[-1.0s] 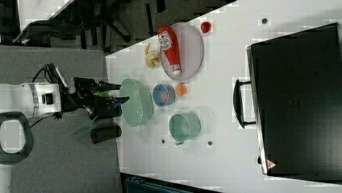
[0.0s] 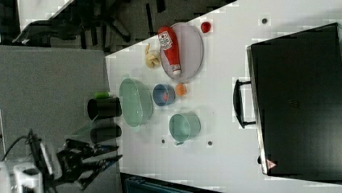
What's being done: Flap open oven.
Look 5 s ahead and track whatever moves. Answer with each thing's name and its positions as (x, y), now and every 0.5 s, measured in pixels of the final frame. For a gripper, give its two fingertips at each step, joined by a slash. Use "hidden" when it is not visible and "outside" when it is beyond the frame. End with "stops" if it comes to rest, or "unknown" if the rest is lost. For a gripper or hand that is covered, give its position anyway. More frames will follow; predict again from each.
oven door with black handle: (252, 106) (252, 106) (252, 106) (252, 106) (252, 106) (252, 106) (248, 104) (244, 103) stops
robot gripper: (122, 156)/(119, 147) (158, 138)/(154, 132) (194, 120)/(189, 117) (229, 105)/(224, 103) (241, 105)/(234, 105) (251, 106)/(243, 107) (242, 104)/(235, 104) (234, 102)/(228, 102) (221, 99)/(216, 98) (206, 95)/(201, 94) (190, 92)/(186, 90)

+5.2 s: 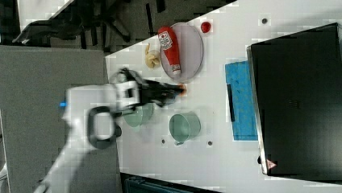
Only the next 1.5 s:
robot gripper: (184, 90)/(180, 88) (146, 102)/(143, 103) (119, 113)/(116, 114) (127, 117)/(125, 113)

